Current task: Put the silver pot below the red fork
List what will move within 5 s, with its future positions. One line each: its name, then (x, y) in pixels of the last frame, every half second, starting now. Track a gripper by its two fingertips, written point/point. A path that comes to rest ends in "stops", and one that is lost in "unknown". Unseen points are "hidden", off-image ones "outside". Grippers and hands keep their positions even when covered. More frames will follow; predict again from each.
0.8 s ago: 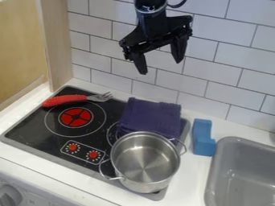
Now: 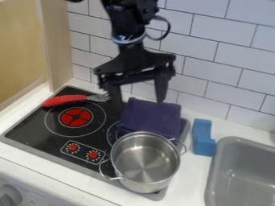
silver pot: (145, 162) (145, 162) (145, 162) (145, 162) (145, 162) (146, 160) (147, 156) (125, 133) (78, 104) (63, 110) (53, 119)
black robot gripper: (119, 110)/(160, 102) (98, 127)/(139, 128) (93, 139)/(135, 141) (92, 155)/(132, 156) (101, 159)/(127, 162) (109, 160)/(124, 163) (111, 159)/(121, 160) (89, 141)/(99, 140) (43, 120)/(52, 115) (31, 127)/(41, 122) (24, 135)/(34, 130)

